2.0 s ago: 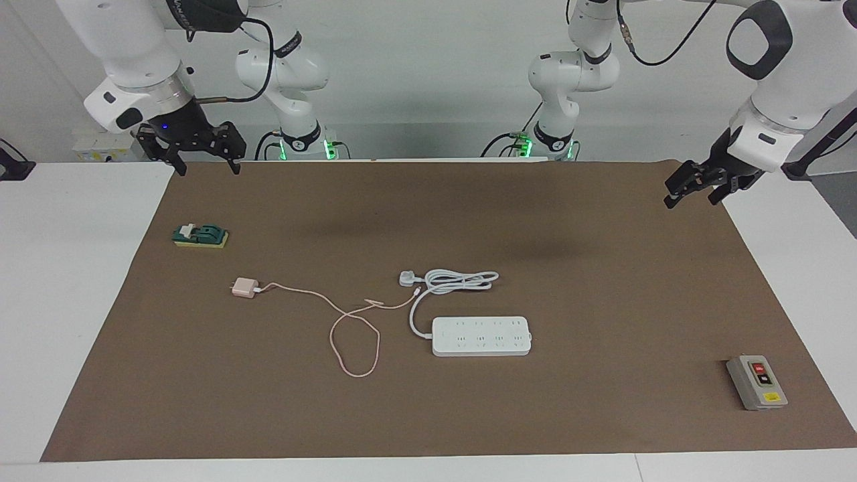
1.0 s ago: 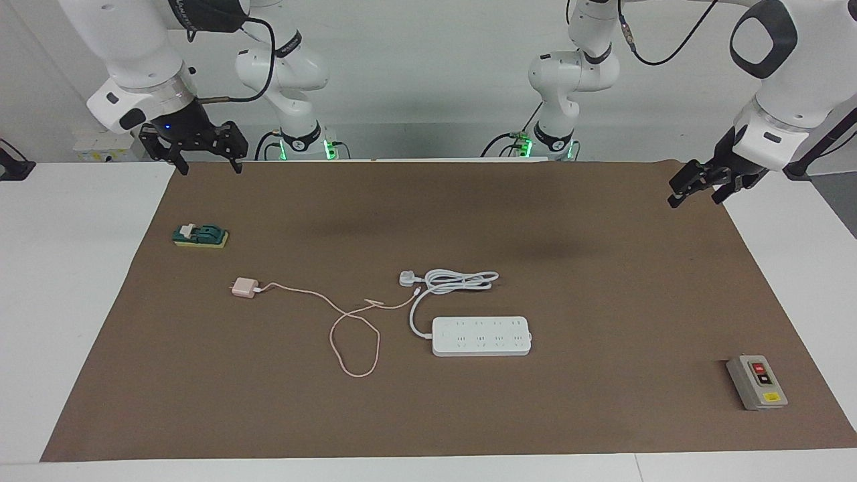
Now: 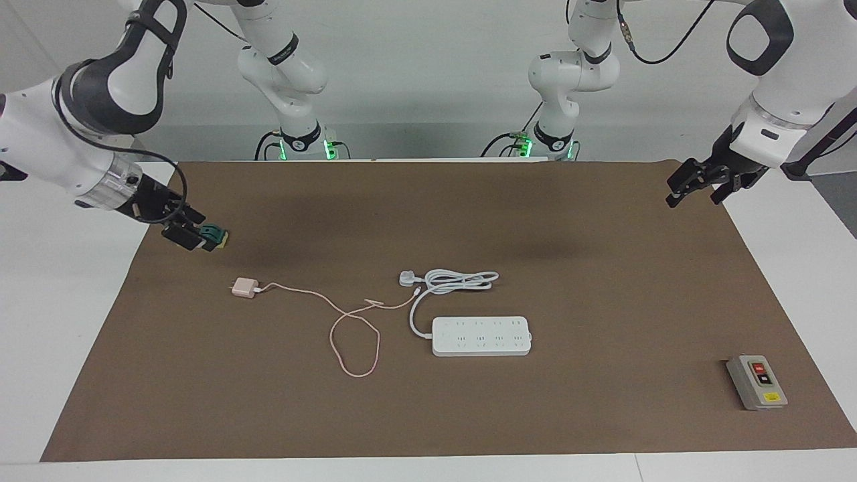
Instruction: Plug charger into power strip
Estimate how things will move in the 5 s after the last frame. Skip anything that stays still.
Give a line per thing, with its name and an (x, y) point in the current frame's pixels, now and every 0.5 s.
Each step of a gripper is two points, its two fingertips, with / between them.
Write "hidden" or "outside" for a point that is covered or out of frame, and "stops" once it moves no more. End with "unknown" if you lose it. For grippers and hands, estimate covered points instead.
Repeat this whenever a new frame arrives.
pink charger with cable: (244, 287) (244, 287) (244, 287) (244, 287) (244, 287) (244, 286) (248, 283) (256, 284) (278, 277) (331, 260) (401, 243)
robot's left gripper: (673, 203)/(714, 200) (670, 203)/(711, 200) (669, 203)/(710, 200) (659, 204)/(701, 202) (649, 208)/(687, 209) (647, 219)/(674, 224) (640, 222)/(660, 234) (639, 227)/(646, 242) (636, 233)/(632, 252) (627, 232)/(620, 262) (584, 226)/(577, 261)
robot's right gripper: (203, 221)/(214, 246) (226, 238)/(224, 269) (232, 252)/(228, 285) (239, 266)/(235, 297) (245, 269)/(240, 299) (248, 274)/(243, 300) (249, 279)/(247, 295) (256, 280)/(254, 296) (279, 274)/(279, 291) (329, 255)/(331, 274) (397, 235)/(399, 254)

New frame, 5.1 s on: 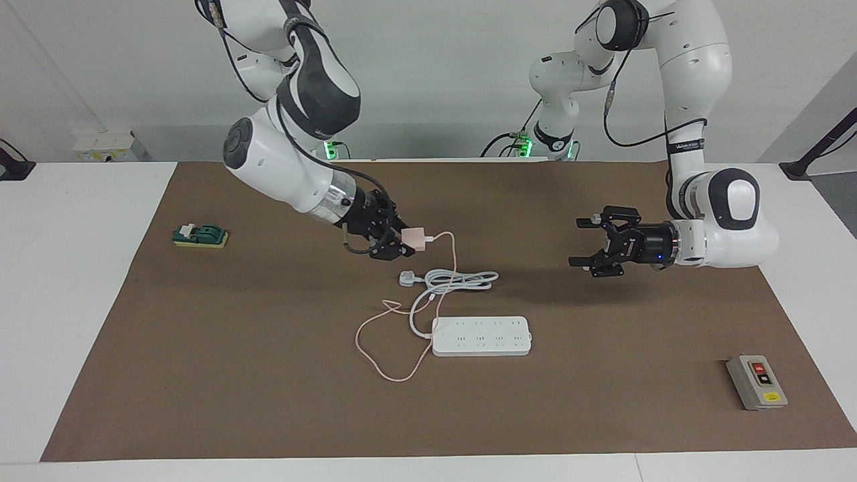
pink charger with cable: (412, 240) (464, 229) (469, 228) (475, 228) (477, 227) (478, 226) (511, 222) (580, 229) (630, 257) (604, 301) (572, 305)
robot's left gripper: (579, 225)/(571, 260) (540, 215)/(531, 248) (507, 205)/(500, 237) (487, 212)/(483, 242) (478, 218)/(476, 236) (476, 223)/(476, 232) (509, 217)/(510, 228) (591, 219)/(593, 230) (627, 254)/(635, 264) (599, 295)/(611, 306) (563, 300)/(574, 311)
robot's right gripper: (408, 234)/(411, 253) (459, 224)/(462, 242) (469, 222)/(473, 240) (470, 222)/(473, 240) (470, 222)/(473, 240) (471, 221)/(474, 240) (459, 216)/(461, 253) (394, 223)/(394, 261) (330, 222)/(342, 251) (276, 215)/(307, 231) (216, 205)/(264, 207)

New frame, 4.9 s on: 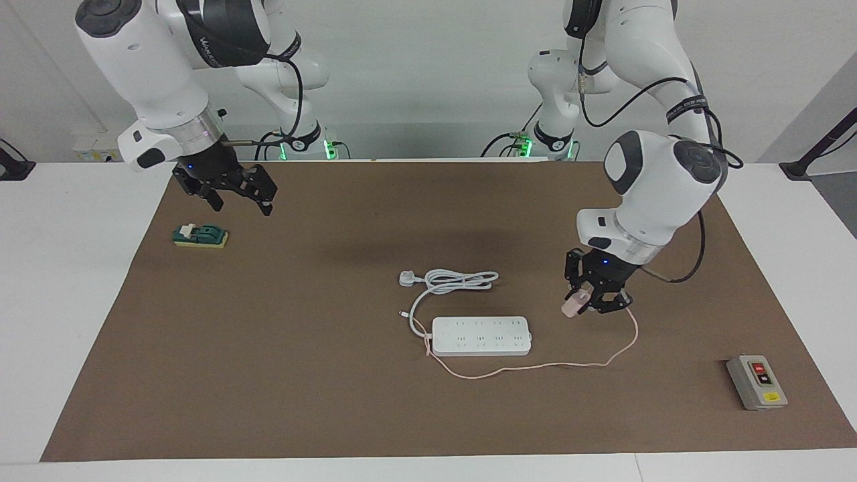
pink charger with cable: (574, 304) (550, 309) (539, 320) (525, 319) (520, 317) stops
robot's left gripper: (569, 299)/(580, 310) (543, 304)/(551, 315) (541, 318)/(548, 329) (525, 316)/(531, 327) stops
robot's right gripper: (220, 207)/(266, 211) (191, 180)/(242, 176) (193, 170)/(242, 167) stops

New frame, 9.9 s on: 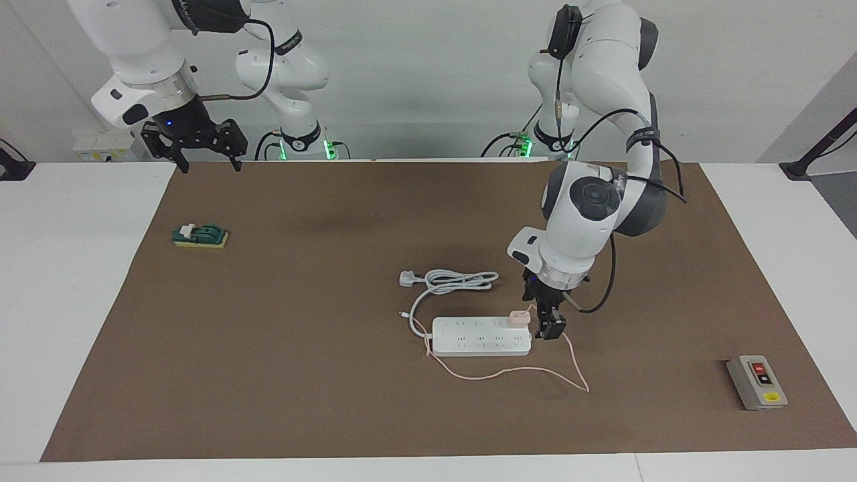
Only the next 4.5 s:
robot's left gripper: (528, 302)/(539, 334) (524, 271)/(549, 306) (545, 227)/(583, 255) (576, 223)/(624, 232) (615, 213)/(659, 210) (635, 193)/(679, 188) (643, 167)/(686, 162) (643, 172)/(685, 166) stops

